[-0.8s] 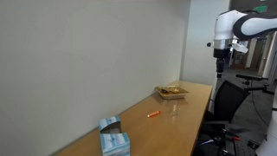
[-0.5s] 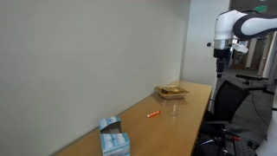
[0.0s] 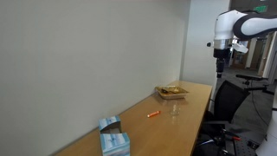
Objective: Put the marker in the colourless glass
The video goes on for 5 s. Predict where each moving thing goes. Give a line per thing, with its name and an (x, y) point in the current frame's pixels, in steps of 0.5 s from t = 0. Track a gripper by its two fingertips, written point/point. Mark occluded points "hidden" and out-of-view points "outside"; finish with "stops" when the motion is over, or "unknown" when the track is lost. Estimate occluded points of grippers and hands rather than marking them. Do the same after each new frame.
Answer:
orange marker: (154, 114) (154, 114) (154, 114) (154, 114) (154, 114) (154, 114) (154, 114) (154, 114) (154, 109) (159, 102) (166, 99)
gripper: (217, 72)/(218, 77) (217, 72)/(218, 77) (194, 71)/(198, 77) (171, 85)/(178, 92) (158, 99)/(167, 105) (150, 107)/(159, 112) (150, 115)/(156, 119) (151, 116)/(153, 117) (151, 112)/(152, 113) (154, 101)/(156, 101) (162, 99)/(164, 99)

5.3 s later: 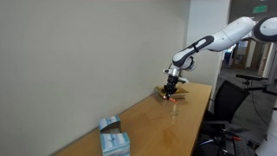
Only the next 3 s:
orange marker: (170, 99) (170, 99) (172, 103) (174, 107) stops
gripper: (166, 99)/(167, 99) (167, 98)/(168, 99) (168, 99)/(171, 100) (167, 95)/(173, 98) (172, 94)/(178, 98) (172, 88)/(174, 92) (174, 83)/(173, 86)

